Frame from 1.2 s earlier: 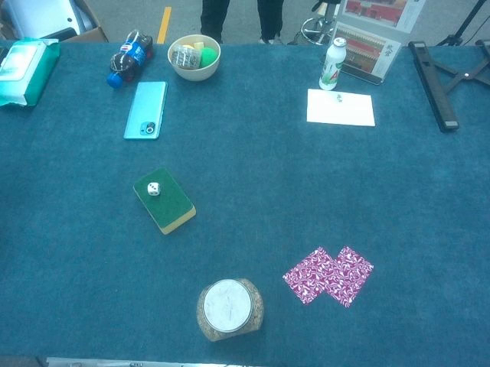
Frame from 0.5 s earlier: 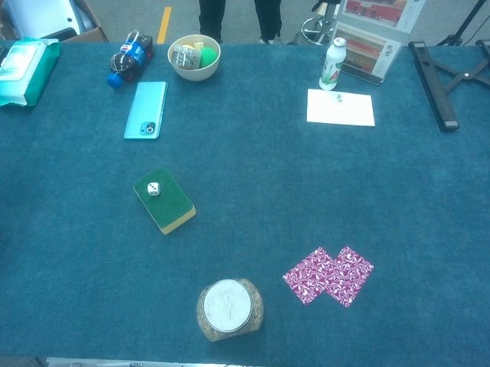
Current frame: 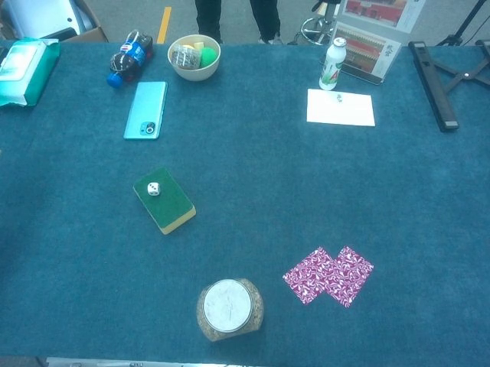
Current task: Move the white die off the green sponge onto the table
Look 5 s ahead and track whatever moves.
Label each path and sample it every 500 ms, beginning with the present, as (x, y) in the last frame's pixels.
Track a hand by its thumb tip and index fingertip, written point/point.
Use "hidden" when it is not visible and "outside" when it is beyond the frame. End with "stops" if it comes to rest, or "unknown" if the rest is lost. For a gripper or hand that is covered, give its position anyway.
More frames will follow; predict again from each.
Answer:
left robot hand: outside (38, 153)/(40, 116) (72, 156)/(77, 124) (100, 174)/(106, 144) (126, 196)/(134, 167) (138, 195)/(147, 167) (144, 194)/(153, 166) (147, 199)/(155, 172) (152, 201)/(159, 175) (162, 193)/(168, 171) (157, 194)/(159, 175)
right robot hand: outside outside outside outside (466, 97)/(469, 76) (462, 93)/(466, 74) (463, 87)/(467, 67) (460, 83)/(465, 61) (457, 83)/(461, 61) (462, 83)/(467, 62) (463, 86)/(467, 67)

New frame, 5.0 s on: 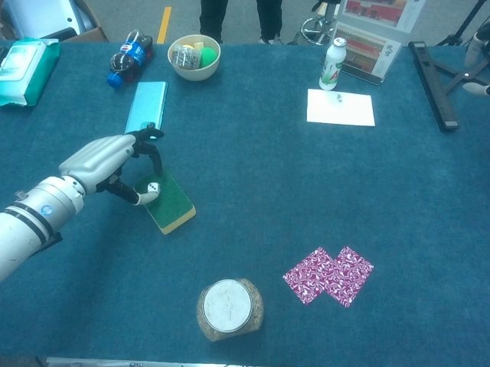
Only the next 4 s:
white die: (154, 189) (154, 189) (153, 190) (143, 178) (104, 152) (91, 144) (130, 136) (194, 187) (224, 201)
left robot hand: (157, 194)/(159, 175) (156, 197)/(156, 182) (157, 197)/(153, 183) (147, 185)/(143, 172) (109, 159)/(103, 144) (97, 152)/(88, 135) (93, 123)/(86, 84) (70, 134)/(65, 76) (64, 141)/(61, 98)

